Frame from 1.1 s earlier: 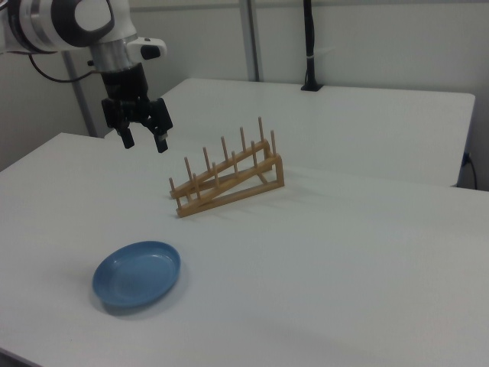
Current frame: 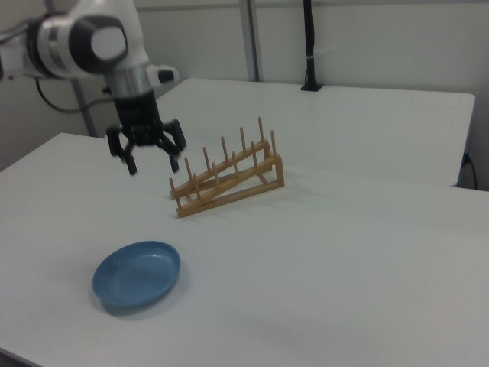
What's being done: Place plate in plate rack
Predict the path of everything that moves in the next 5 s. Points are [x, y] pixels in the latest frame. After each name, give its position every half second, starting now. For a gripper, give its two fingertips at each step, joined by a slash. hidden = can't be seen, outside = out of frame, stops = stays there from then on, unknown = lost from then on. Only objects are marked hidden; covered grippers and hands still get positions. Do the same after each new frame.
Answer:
blue plate: [137, 274] [137, 274] [137, 273] [144, 232] [151, 191] [166, 162] [189, 144] [212, 126] [221, 128] [223, 142] [224, 150]
gripper: [174, 170]/[136, 172] [192, 248]/[165, 252] [191, 269]/[174, 272] [184, 261]/[182, 262] [185, 191]/[183, 192] [205, 127]/[204, 127] [231, 95]/[230, 95] [234, 110]/[233, 110] [234, 117]/[233, 117] [236, 121]/[235, 121] [231, 130]/[226, 132]

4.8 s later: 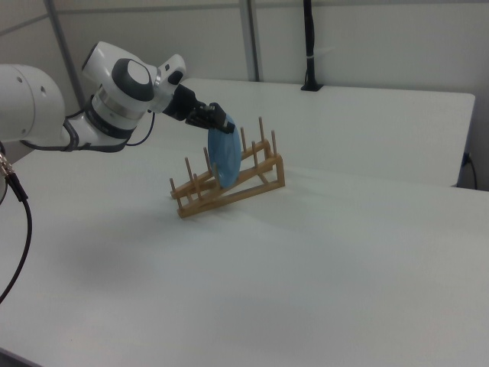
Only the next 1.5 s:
gripper: [233, 129]/[230, 130] [232, 128]/[222, 131] [215, 130]/[197, 128] [170, 148]/[147, 142]

